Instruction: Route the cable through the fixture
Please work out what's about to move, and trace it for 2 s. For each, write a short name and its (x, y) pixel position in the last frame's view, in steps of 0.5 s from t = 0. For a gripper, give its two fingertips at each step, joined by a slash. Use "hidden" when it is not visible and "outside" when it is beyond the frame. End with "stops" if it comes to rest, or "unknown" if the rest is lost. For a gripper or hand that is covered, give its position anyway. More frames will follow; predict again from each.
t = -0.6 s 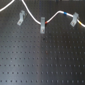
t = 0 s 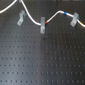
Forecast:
robot gripper: (20, 3)/(20, 1) (22, 8)/(21, 6) (23, 9)/(22, 7) (20, 8)/(19, 7) (18, 8)/(18, 6)

